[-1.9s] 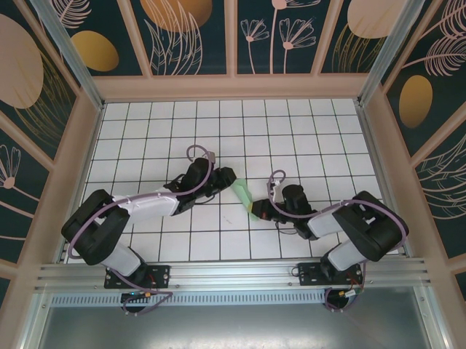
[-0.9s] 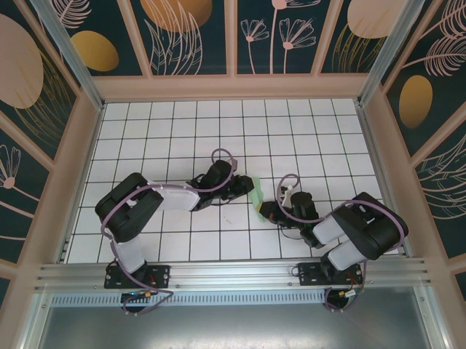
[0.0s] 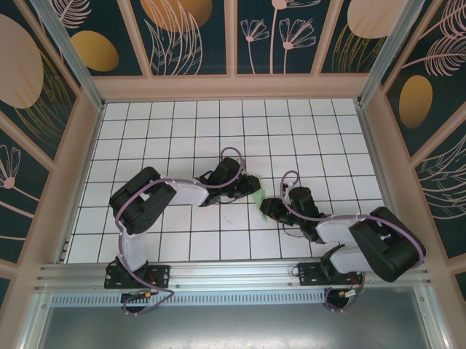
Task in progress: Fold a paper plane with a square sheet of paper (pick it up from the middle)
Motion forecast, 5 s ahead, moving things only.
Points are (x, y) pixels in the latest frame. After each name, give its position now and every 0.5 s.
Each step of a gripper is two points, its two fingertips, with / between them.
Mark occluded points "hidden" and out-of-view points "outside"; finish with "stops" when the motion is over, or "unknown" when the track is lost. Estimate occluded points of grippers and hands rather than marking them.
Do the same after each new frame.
green paper plane: (258, 192) (259, 190) (261, 188) (263, 186) stops
robot's left gripper: (255, 188)/(260, 186) (257, 186)/(262, 184) (257, 185)/(265, 182) (259, 180)/(266, 177) (264, 182)/(270, 179) stops
robot's right gripper: (260, 204)/(265, 207) (263, 204)/(264, 205) (267, 204)/(267, 204) (268, 201)/(269, 201) (268, 204)/(269, 204) (268, 200)/(270, 202) (269, 197)/(278, 202) (270, 197)/(276, 199) (271, 199)/(274, 200) (272, 199)/(274, 200) (271, 191)/(273, 192)

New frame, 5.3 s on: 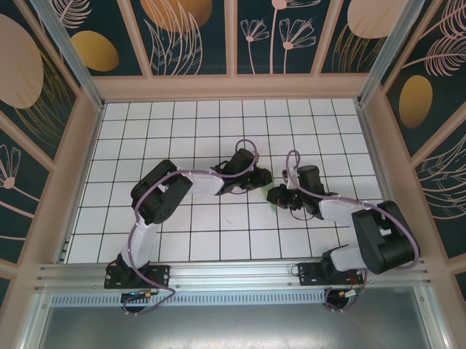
robot's left gripper: (264, 182)/(271, 180) (264, 182)/(271, 180) (265, 182)/(271, 180) (269, 180)/(276, 178) (270, 182)/(275, 180) (270, 181)/(276, 179) (270, 181)/(276, 179) (269, 180)/(275, 178) (260, 173)/(266, 171) (250, 161)/(256, 159) (272, 182)/(276, 181)
robot's right gripper: (265, 197)/(267, 197) (267, 197)/(268, 198) (269, 200)/(270, 200) (270, 200)/(270, 200) (271, 200)/(272, 201) (267, 199)/(268, 200) (273, 203)/(274, 203) stops

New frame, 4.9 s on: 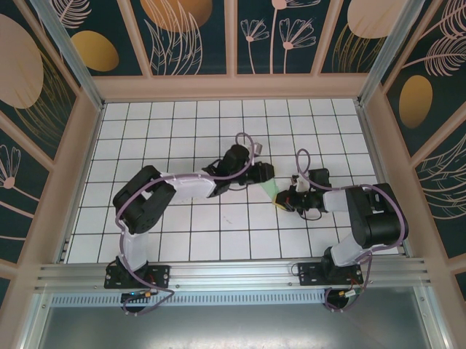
green paper plane: (267, 182) (267, 182) (268, 182) (268, 182) (267, 182) (267, 183) (267, 183) (267, 184) (265, 184) (258, 185) (244, 182)
robot's left gripper: (270, 171)/(274, 171) (270, 191)/(273, 190) (271, 192)/(275, 191) (267, 189)/(272, 187) (247, 170)/(253, 168) (242, 162)/(250, 159) (242, 173)/(250, 169) (243, 172)/(250, 169) (243, 175)/(250, 172) (242, 176)/(249, 172) (225, 172)/(233, 168)
robot's right gripper: (274, 202)/(274, 202) (274, 202)/(274, 202) (274, 202)/(274, 202) (274, 202)/(274, 202) (274, 202)/(274, 202) (275, 178)/(281, 181) (271, 185)/(280, 187) (265, 188)/(275, 189) (268, 186)/(279, 187) (261, 192)/(267, 191) (249, 189)/(249, 189)

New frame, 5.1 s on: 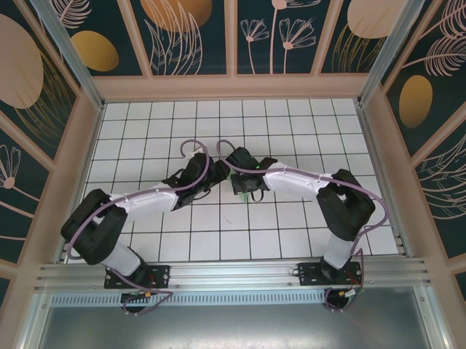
green paper plane: (240, 181) (232, 177) (231, 177) (231, 177) (232, 177) (232, 177) (232, 177) (234, 178) (236, 178) (237, 179) (239, 180)
robot's left gripper: (217, 172)/(226, 167) (183, 176)/(191, 170) (184, 177)/(192, 171) (185, 178)/(194, 171) (181, 174)/(190, 167) (203, 169)/(210, 166) (228, 170)/(243, 169) (228, 182)/(237, 181) (231, 183)/(232, 183) (238, 182)/(238, 182) (239, 182)/(239, 182)
robot's right gripper: (243, 184)/(243, 184) (232, 186)/(236, 186) (230, 189)/(237, 188) (226, 187)/(234, 185) (228, 157)/(240, 157) (279, 146)/(290, 150) (270, 165)/(279, 169) (270, 165)/(279, 169) (255, 172)/(261, 175) (245, 171)/(248, 173) (247, 179)/(250, 181)

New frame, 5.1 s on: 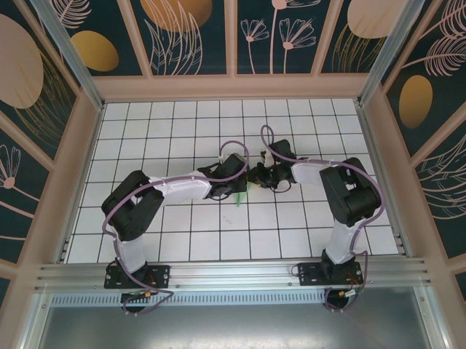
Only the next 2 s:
robot's left gripper: (239, 182)/(240, 182) (237, 182)/(242, 182) (226, 172)/(239, 170) (136, 171)/(161, 160) (123, 167)/(149, 160)
robot's right gripper: (248, 180)/(251, 182) (262, 162)/(268, 164) (306, 151)/(315, 156) (330, 164)/(353, 176) (317, 159)/(341, 164)

